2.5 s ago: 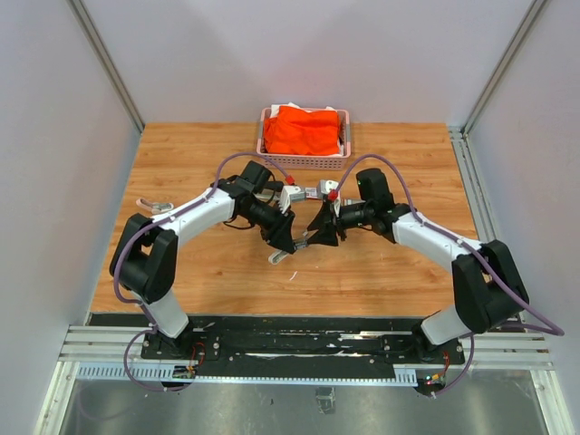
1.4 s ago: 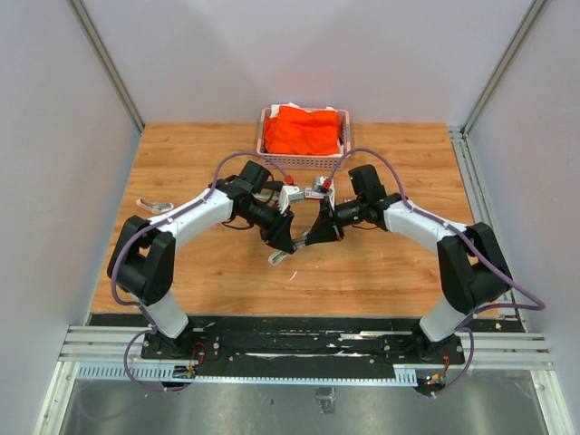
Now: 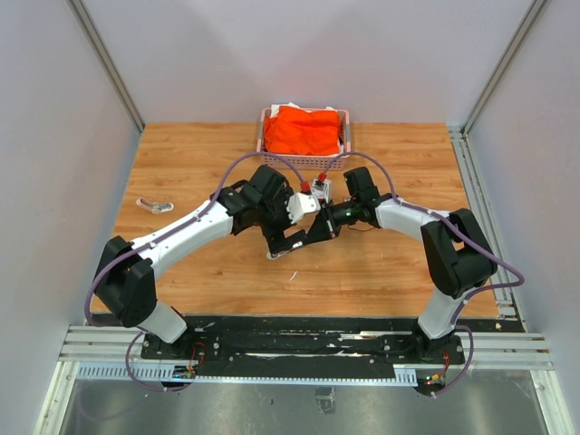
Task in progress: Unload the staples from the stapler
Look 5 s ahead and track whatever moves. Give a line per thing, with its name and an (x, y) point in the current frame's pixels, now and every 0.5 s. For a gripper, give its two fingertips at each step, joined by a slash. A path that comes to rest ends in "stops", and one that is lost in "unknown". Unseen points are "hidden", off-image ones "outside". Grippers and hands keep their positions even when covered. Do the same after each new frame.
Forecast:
robot's left gripper: (283, 218)/(292, 247) (286, 222)/(292, 251) (288, 223)/(293, 247) (290, 228)/(293, 238) (289, 229)/(291, 238) (270, 222)/(273, 232) (234, 218)/(238, 226) (218, 212)/(220, 220) (207, 201)/(208, 209) (197, 198)/(197, 205) (194, 197)/(195, 205)
robot's right gripper: (304, 241)/(304, 241) (306, 235)/(306, 235) (306, 231)/(306, 231) (306, 229)/(306, 229) (305, 228)/(308, 227) (318, 215)/(324, 213) (330, 206)/(338, 204) (334, 204)/(343, 201) (336, 203)/(344, 200) stops

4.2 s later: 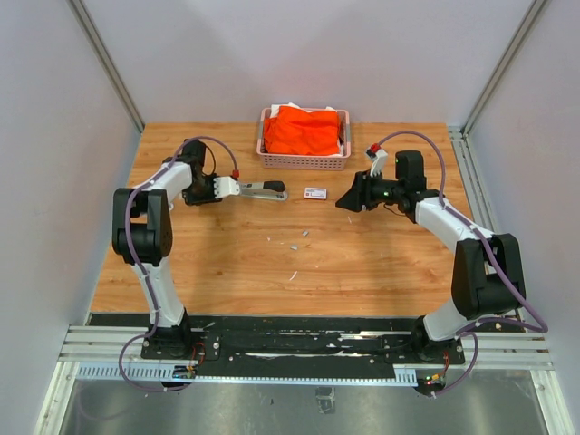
robot's left gripper: (199, 197)/(200, 204) (196, 196)/(196, 203) (193, 198)/(193, 206) (186, 195)/(188, 210) (190, 178)/(195, 203) (211, 166)/(216, 195) (232, 198)/(239, 229) (227, 211)/(239, 241) (227, 207)/(241, 235) stops
robot's right gripper: (337, 203)/(346, 200) (339, 203)/(348, 199) (339, 202)/(348, 198) (339, 202)/(348, 198) (338, 203)/(349, 198) (338, 206)/(350, 196) (337, 211)/(349, 198) (356, 208)/(374, 199) (366, 216)/(385, 204) (368, 215)/(387, 203) (367, 206)/(386, 194)

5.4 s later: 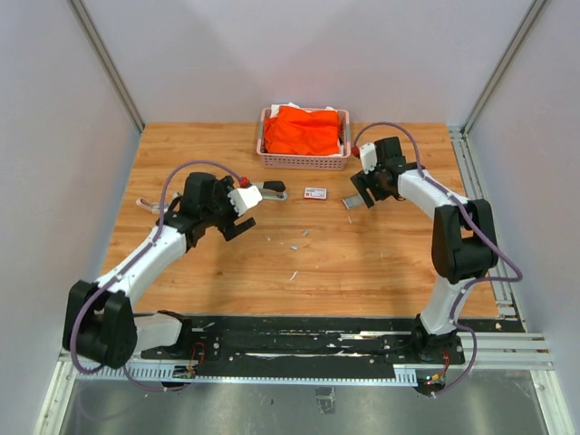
black and grey stapler: (263, 190) (263, 190) (263, 190) (263, 190) (264, 192) (266, 196) (270, 212) (274, 222) (267, 221) (231, 215) (217, 212)
robot's left gripper: (230, 196)/(245, 223) (259, 161)/(266, 188) (270, 172)/(272, 196) (278, 182)/(279, 195) (278, 185)/(279, 193) (276, 182)/(278, 190) (275, 200)/(278, 208) (282, 211)/(285, 219) (274, 208)/(277, 217) (232, 204)/(237, 211) (218, 199)/(225, 206)
robot's right gripper: (366, 201)/(386, 189) (359, 206)/(376, 190) (358, 210)/(373, 192) (357, 211)/(371, 194) (355, 211)/(368, 194) (344, 219)/(354, 203) (325, 199)/(332, 195) (304, 213)/(310, 212) (304, 226)/(311, 221) (299, 246)/(304, 228) (293, 250)/(296, 230)

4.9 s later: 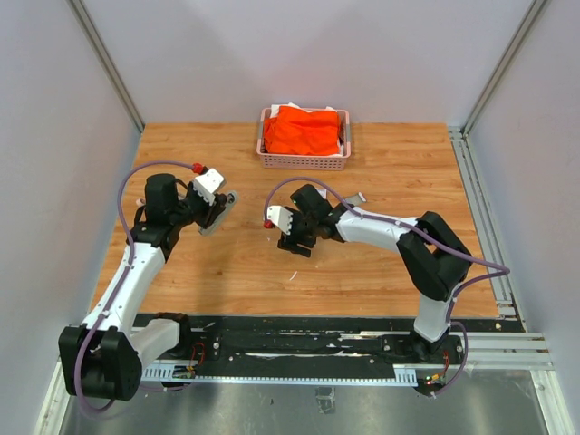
robot's right gripper: (293, 251)/(296, 231) (292, 247)/(295, 228) (289, 249)/(293, 229) (287, 254)/(291, 234) (285, 254)/(291, 234) (287, 258)/(293, 239) (288, 253)/(292, 242) (290, 249)/(292, 246) (292, 247)/(293, 244) (301, 236)/(302, 233) (313, 227)/(315, 224)

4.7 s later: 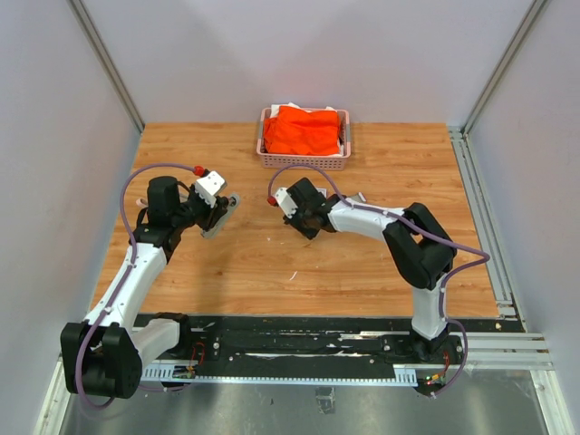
black and grey stapler: (220, 214) (220, 214) (220, 214) (220, 214) (221, 214) (226, 218) (249, 230) (264, 232) (268, 235) stops
robot's left gripper: (220, 202)/(227, 209) (220, 202)/(227, 209) (221, 203)/(227, 209) (221, 202)/(227, 209) (221, 203)/(227, 209) (225, 205)/(232, 212) (254, 219)/(257, 227) (272, 224)/(274, 233) (276, 224)/(279, 233) stops
robot's right gripper: (305, 233)/(307, 230) (320, 222)/(322, 220) (333, 214)/(335, 212) (327, 211)/(329, 209) (327, 213)/(330, 209) (323, 210)/(331, 199) (304, 206)/(313, 195) (291, 220)/(300, 215) (291, 225)/(296, 224) (291, 230)/(296, 229) (293, 233)/(297, 233)

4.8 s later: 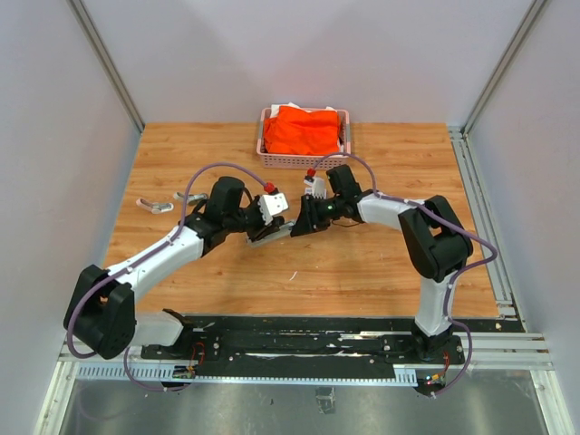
black and grey stapler: (271, 231) (275, 240) (278, 245) (280, 245) (281, 245) (282, 246) (283, 246) (280, 243) (274, 243) (271, 241) (267, 241)
robot's left gripper: (277, 220)/(280, 229) (278, 222)/(280, 231) (281, 235)/(282, 245) (283, 233)/(284, 243) (284, 233)/(285, 242) (285, 233)/(286, 242) (286, 232)/(287, 241) (276, 225)/(278, 234) (262, 231)/(264, 241) (249, 231)/(252, 240) (239, 232)/(241, 242)
robot's right gripper: (291, 234)/(296, 233) (295, 232)/(299, 232) (300, 223)/(306, 222) (302, 235)/(305, 225) (297, 246)/(295, 230) (297, 249)/(295, 235) (297, 248)/(296, 243) stops

